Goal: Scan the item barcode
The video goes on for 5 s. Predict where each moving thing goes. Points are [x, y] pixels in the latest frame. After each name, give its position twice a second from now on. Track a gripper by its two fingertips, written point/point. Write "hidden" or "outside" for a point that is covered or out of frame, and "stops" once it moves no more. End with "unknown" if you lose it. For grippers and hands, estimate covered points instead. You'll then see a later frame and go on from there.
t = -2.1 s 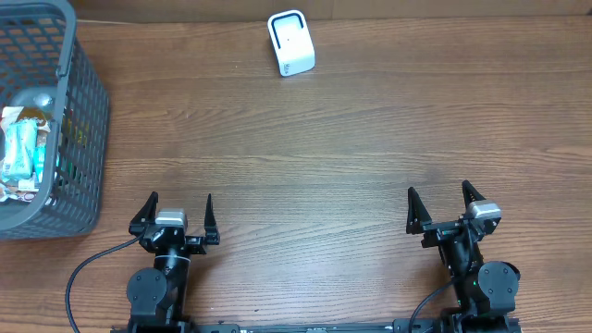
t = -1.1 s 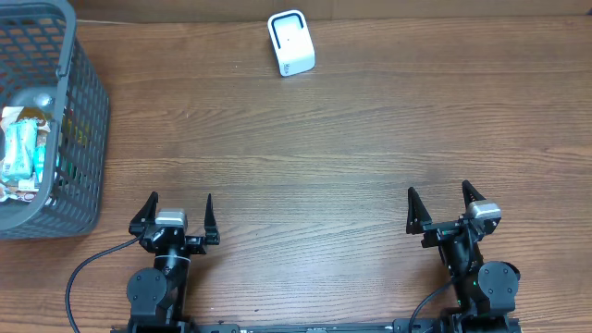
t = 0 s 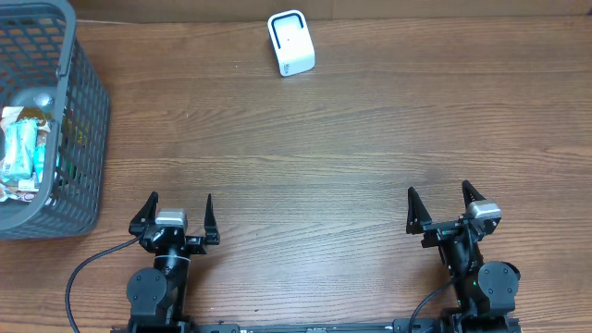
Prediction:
robot's left gripper: [157, 194]/[208, 196] [157, 194]/[208, 196] [157, 194]/[208, 196] [157, 194]/[208, 196] [157, 194]/[208, 196] [157, 194]/[208, 196] [157, 194]/[208, 196] [139, 180]/[199, 186] [92, 183]/[169, 192] [143, 129]/[201, 135] [75, 79]/[133, 67]

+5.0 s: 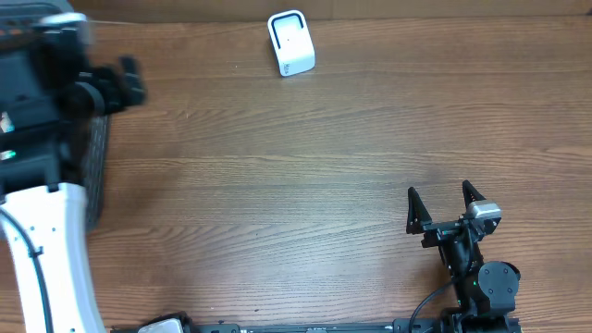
teal and white pack with green edge: hidden [41, 162] [41, 162] [41, 162] hidden hidden hidden hidden [120, 73] [257, 132] [318, 163]
robot's left gripper: [75, 79]/[133, 67] outside/[33, 100] outside/[20, 123] [21, 172]/[61, 144] [40, 180]/[77, 153] [47, 182]/[80, 158] [51, 180]/[75, 163] outside [130, 53]/[167, 48] [279, 119]/[310, 129] [326, 166]/[356, 171]

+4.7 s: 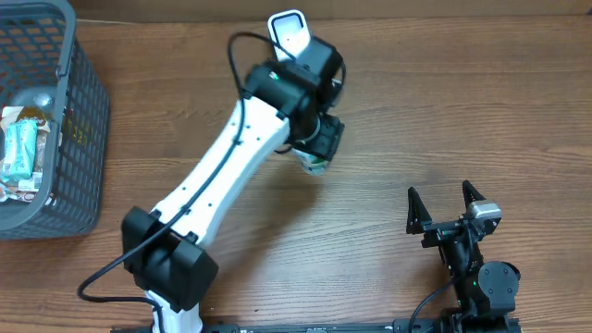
teal and white pack with green edge: [312, 156] [323, 168] [334, 180] [341, 187] stops
robot's left gripper: [302, 140]/[332, 149] [330, 176]/[359, 180] [326, 178]/[356, 179] [325, 184]/[354, 186] [324, 185]/[359, 186] [315, 187]/[360, 190] [312, 162]/[357, 167] [314, 173]/[336, 177] [322, 185]/[340, 189] [323, 186]/[341, 189] [312, 183]/[353, 191]

